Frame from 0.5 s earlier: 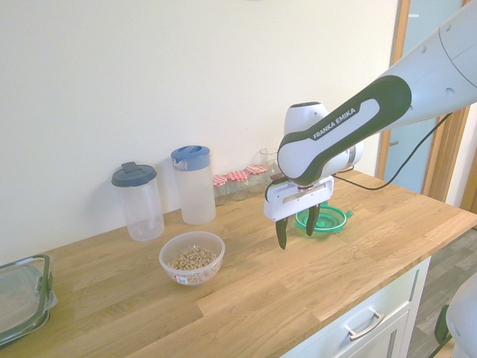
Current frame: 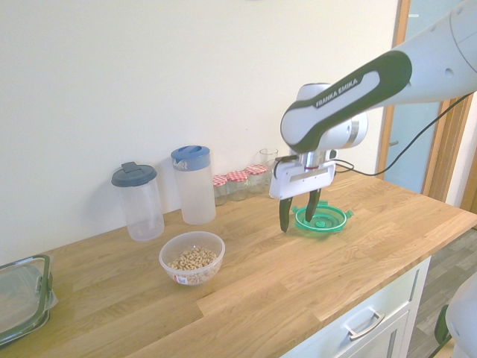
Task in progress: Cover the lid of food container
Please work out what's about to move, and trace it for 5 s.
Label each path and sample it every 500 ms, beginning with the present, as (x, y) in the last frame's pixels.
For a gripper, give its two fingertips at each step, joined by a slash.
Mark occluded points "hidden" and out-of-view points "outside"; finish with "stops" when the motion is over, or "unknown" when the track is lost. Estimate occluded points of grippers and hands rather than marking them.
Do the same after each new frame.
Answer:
green container lid: (321, 219) (321, 219) (321, 219) (321, 219) (321, 219) (320, 221) (319, 222) (317, 222) (315, 223) (313, 208) (311, 177)
robot gripper: (285, 232)/(308, 222) (305, 215)/(324, 212) (325, 198)/(341, 203) (329, 194)/(342, 203) (324, 203)/(337, 211) (322, 213)/(334, 221) (319, 215)/(332, 222) (322, 220)/(331, 224) (325, 222)/(329, 224) (325, 207)/(328, 207) (323, 173)/(326, 172)

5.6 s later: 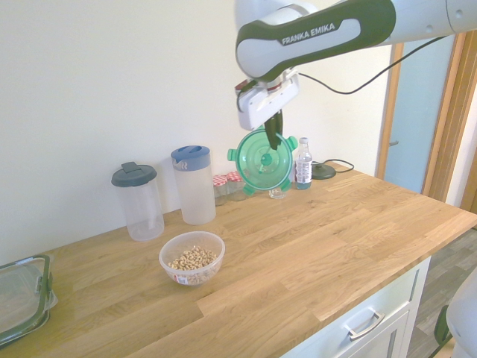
green container lid: (264, 160) (253, 174) (244, 184) (231, 197) (207, 208) (201, 223) (198, 232) (197, 238) (196, 244) (194, 248) (192, 252)
robot gripper: (274, 149)/(279, 145) (260, 162)/(263, 157) (244, 174)/(247, 167) (226, 189)/(228, 182) (201, 202)/(202, 195) (195, 217)/(196, 210) (191, 227)/(193, 220) (190, 240)/(190, 220) (189, 253)/(192, 220) (187, 261)/(196, 224) (184, 268)/(201, 227)

